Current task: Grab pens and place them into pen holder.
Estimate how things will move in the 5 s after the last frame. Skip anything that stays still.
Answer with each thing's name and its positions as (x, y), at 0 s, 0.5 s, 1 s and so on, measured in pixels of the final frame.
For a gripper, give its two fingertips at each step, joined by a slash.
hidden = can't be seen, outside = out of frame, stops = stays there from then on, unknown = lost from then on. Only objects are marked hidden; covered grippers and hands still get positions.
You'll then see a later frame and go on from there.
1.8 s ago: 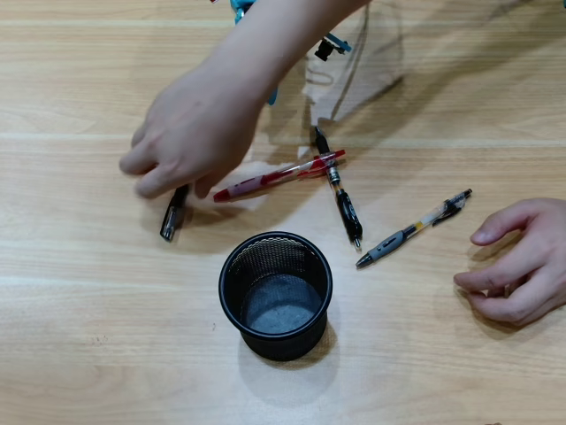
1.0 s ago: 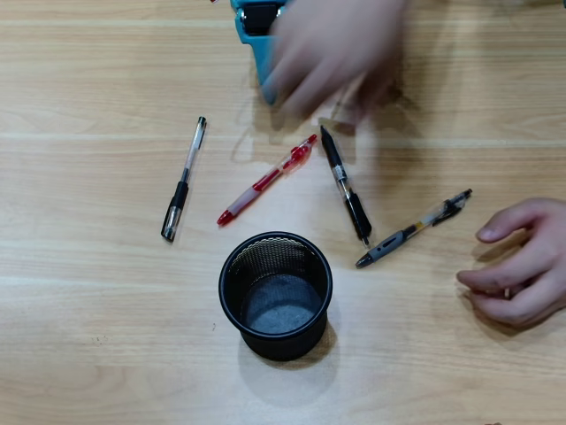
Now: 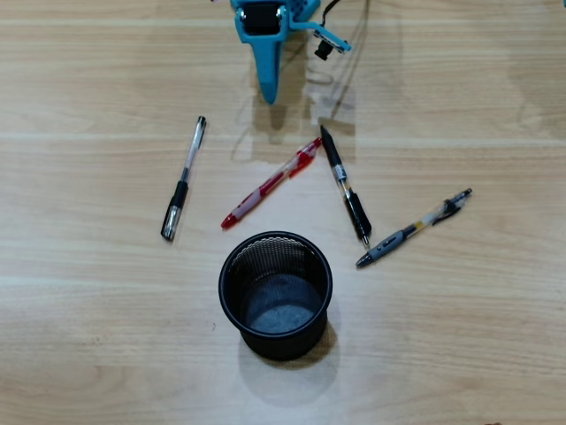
clear capped pen with black grip: (184, 179) (184, 179) (184, 179) (184, 179) (184, 179) (184, 179) (184, 179) (184, 179) (187, 179) (195, 180) (156, 120)
blue robot gripper: (271, 104)/(272, 99) (271, 104)/(272, 100) (270, 101)/(273, 98) (269, 98)/(274, 97) (268, 100)/(274, 100) (267, 111)/(273, 111) (241, 134)/(252, 134) (198, 164)/(217, 164) (177, 183)/(198, 183) (189, 188)/(201, 188) (144, 130)/(161, 133)

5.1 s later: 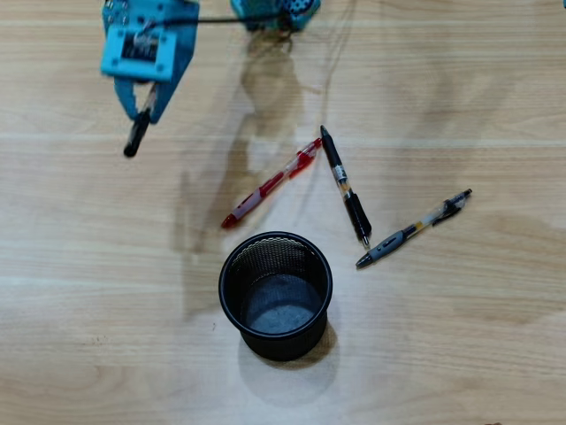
clear capped pen with black grip: (148, 108) (206, 87) (268, 152) (263, 206) (258, 261) (255, 293) stops
blue robot gripper: (135, 119)/(153, 122) (195, 96)/(218, 97) (256, 163)/(282, 160) (243, 189)/(278, 187) (229, 215)/(273, 213) (246, 203)/(287, 201) (312, 132)/(328, 130) (345, 139)/(353, 137) (342, 177)/(357, 172) (326, 189)/(354, 179) (320, 186)/(354, 176)

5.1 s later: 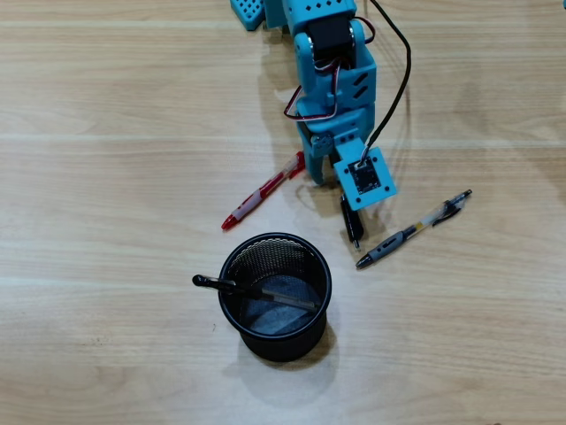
red pen: (272, 184) (255, 195) stops
black retractable pen: (341, 186) (349, 188) (347, 189) (350, 188) (350, 188) (350, 187) (347, 184) (332, 164) (319, 120) (333, 76) (309, 175)
blue robot gripper: (320, 184)/(355, 174) (341, 177)/(353, 172) (328, 182)/(359, 172) (337, 197)/(371, 185) (342, 210)/(376, 197) (336, 194)/(364, 186) (340, 189)/(354, 184) (325, 170)/(340, 166) (308, 129)/(329, 125) (314, 96)/(342, 93) (295, 196)/(322, 192)

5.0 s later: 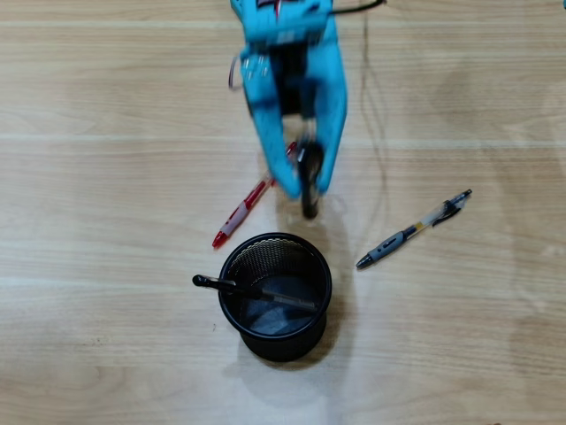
clear capped pen with black grip: (255, 293) (255, 293) (257, 288) (259, 276) stops
black retractable pen: (309, 175) (254, 283) (261, 304) (259, 294) stops
pen with grey grip: (414, 228) (414, 228) (414, 228) (414, 228) (414, 228) (414, 228) (414, 228) (414, 228) (414, 228) (414, 228) (414, 211)
blue robot gripper: (295, 196)/(322, 192) (239, 288)/(273, 287) (258, 295)/(300, 288) (347, 245)/(365, 242) (417, 205)/(428, 203) (453, 202)/(457, 195) (417, 183)/(418, 175) (424, 211)/(422, 197) (432, 218)/(424, 202) (435, 230)/(428, 212) (434, 215)/(429, 199)

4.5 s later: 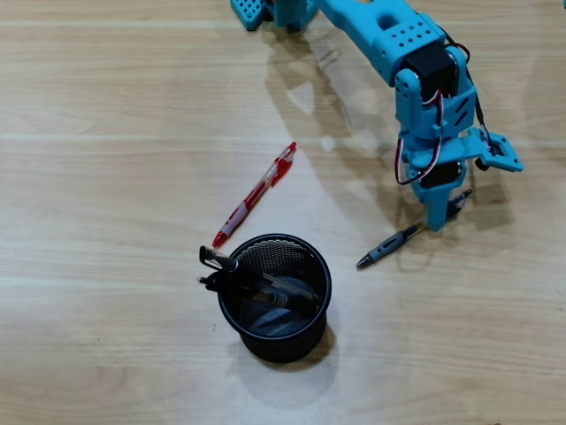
pen with grey grip: (414, 228) (414, 211) (415, 193) (416, 169) (423, 121) (429, 73) (400, 130) (297, 236) (286, 293) (245, 306) (245, 305)
blue robot gripper: (435, 230)/(428, 212) (434, 215)/(429, 199) (434, 200)/(429, 185) (433, 178)/(431, 165) (430, 130)/(439, 120) (428, 82)/(446, 74) (391, 141)/(416, 136) (285, 244)/(309, 242) (255, 273)/(292, 268) (249, 256)/(289, 252) (257, 181)/(267, 182)

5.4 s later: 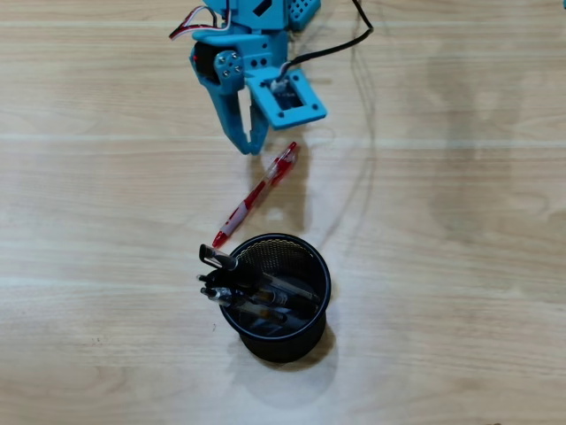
red pen: (255, 195) (255, 195) (255, 195) (255, 195) (253, 193) (246, 187) (235, 183) (221, 135) (288, 88) (288, 194) (289, 288)
blue robot gripper: (246, 153)/(255, 153) (243, 165)/(252, 166) (236, 183)/(252, 186) (228, 193)/(254, 197) (232, 187)/(257, 192) (239, 183)/(259, 187) (226, 177)/(244, 182) (215, 138)/(234, 140) (279, 114)/(305, 111) (279, 209)/(305, 208) (280, 296)/(304, 295)

